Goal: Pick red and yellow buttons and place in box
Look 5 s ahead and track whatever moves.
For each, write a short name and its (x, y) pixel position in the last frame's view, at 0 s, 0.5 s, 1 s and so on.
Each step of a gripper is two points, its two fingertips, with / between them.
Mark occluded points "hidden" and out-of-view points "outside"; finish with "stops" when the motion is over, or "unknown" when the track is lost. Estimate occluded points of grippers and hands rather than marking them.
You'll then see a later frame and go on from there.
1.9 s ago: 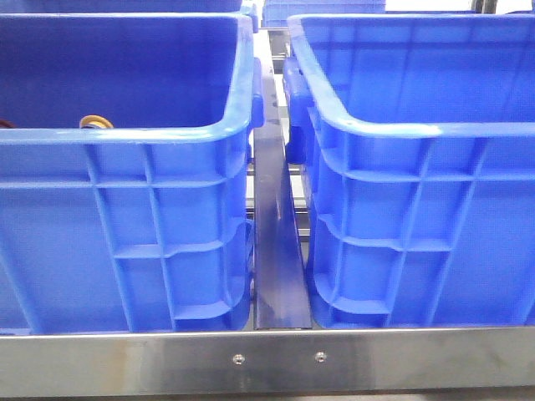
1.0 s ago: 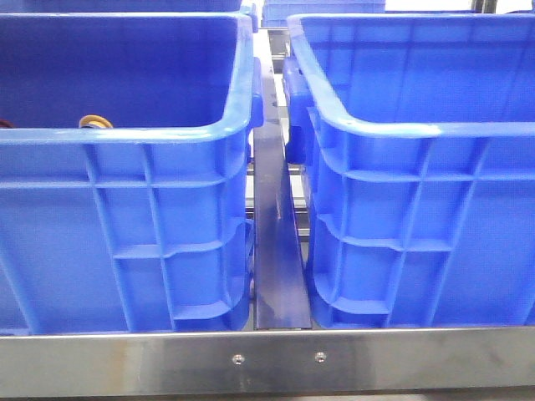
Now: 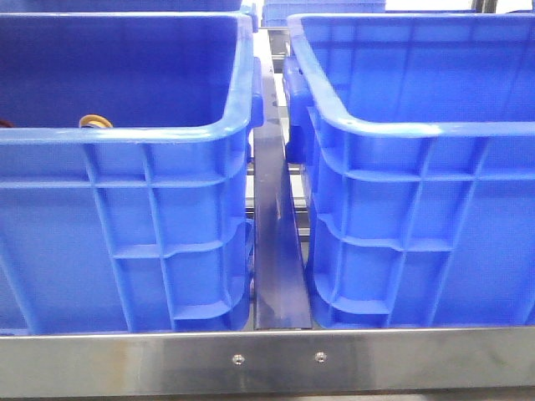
red push button: (3, 129) hidden hidden (3, 129) (1, 45) (17, 10) hidden hidden hidden hidden hidden

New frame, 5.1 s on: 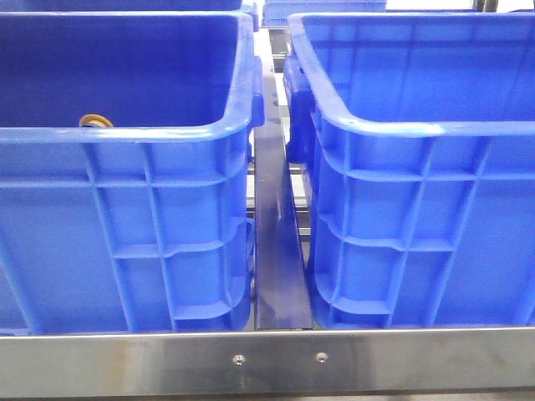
red push button: hidden hidden hidden hidden hidden (385, 8) (425, 50) (437, 93) (431, 120) (430, 129) hidden
right gripper: outside outside outside outside outside outside (425, 38)/(458, 42) (421, 67)/(453, 70) (413, 96)/(445, 98) (407, 105)/(447, 107) (395, 103)/(455, 106)

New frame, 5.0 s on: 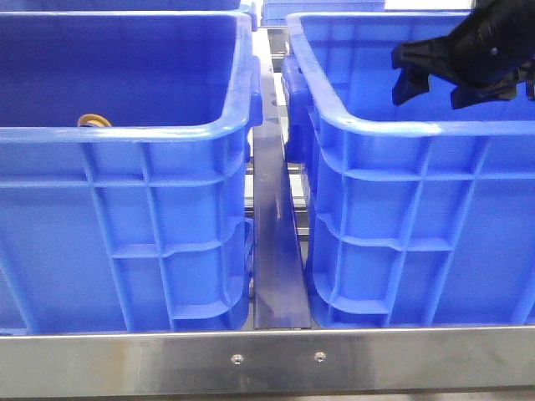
yellow push button: (89, 137) (89, 137) (89, 137) (89, 137) (89, 137) hidden hidden (78, 102) (117, 36) (221, 14) (262, 5)
left gripper: outside outside outside (0, 82)/(43, 73) (17, 111)/(77, 103) (33, 151)/(100, 143) (46, 158)/(100, 151) (59, 128)/(90, 123) (101, 59)/(126, 51) (198, 44)/(220, 37) (236, 38)/(257, 32)
right gripper: (395, 103)/(455, 106) (410, 52)/(471, 58) outside outside outside outside outside outside outside outside outside

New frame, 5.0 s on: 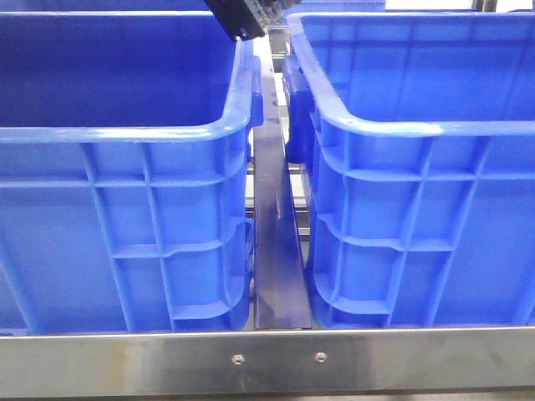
yellow push button: (262, 5) (262, 6) (262, 6) (258, 4) (354, 4) (451, 20) (514, 75) (523, 107) (519, 122) hidden hidden
left gripper: (236, 38)/(257, 32) (236, 40)/(257, 33) (236, 40)/(257, 33) (233, 37)/(257, 30) (218, 22)/(236, 13) (212, 16)/(227, 6) (210, 17)/(226, 7) (213, 18)/(229, 7) stops
right gripper: outside outside outside outside outside outside (505, 59)/(533, 63) (504, 79)/(533, 81) (498, 98)/(532, 101) (485, 105)/(533, 107) (490, 65)/(533, 69)

